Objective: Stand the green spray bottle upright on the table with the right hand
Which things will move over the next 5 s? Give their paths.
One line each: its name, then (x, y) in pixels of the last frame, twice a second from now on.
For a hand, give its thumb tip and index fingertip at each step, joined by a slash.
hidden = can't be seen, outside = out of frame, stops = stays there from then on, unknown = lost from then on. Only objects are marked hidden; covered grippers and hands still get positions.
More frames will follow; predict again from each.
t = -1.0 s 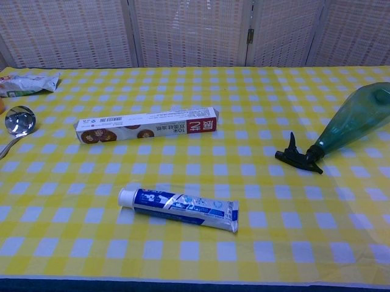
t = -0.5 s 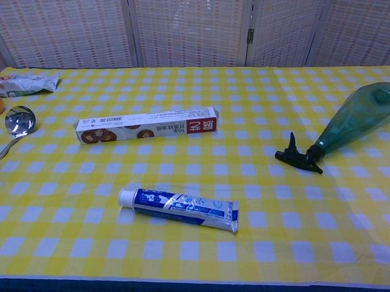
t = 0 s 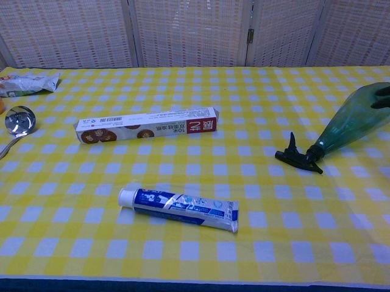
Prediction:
green spray bottle: (349, 126) (349, 126) (349, 126) (342, 118) (322, 93) (320, 68) (317, 86) (314, 88) (311, 86) (310, 85) (307, 85)
right robot hand: (389, 147)/(371, 106) (361, 155)/(313, 118) (342, 154)/(310, 130) (331, 141)/(316, 125) (308, 96)/(307, 69) (339, 23)/(347, 6) (336, 50)/(347, 29) (327, 63)/(338, 40) (336, 65)/(341, 37) (360, 61)/(356, 34) outside

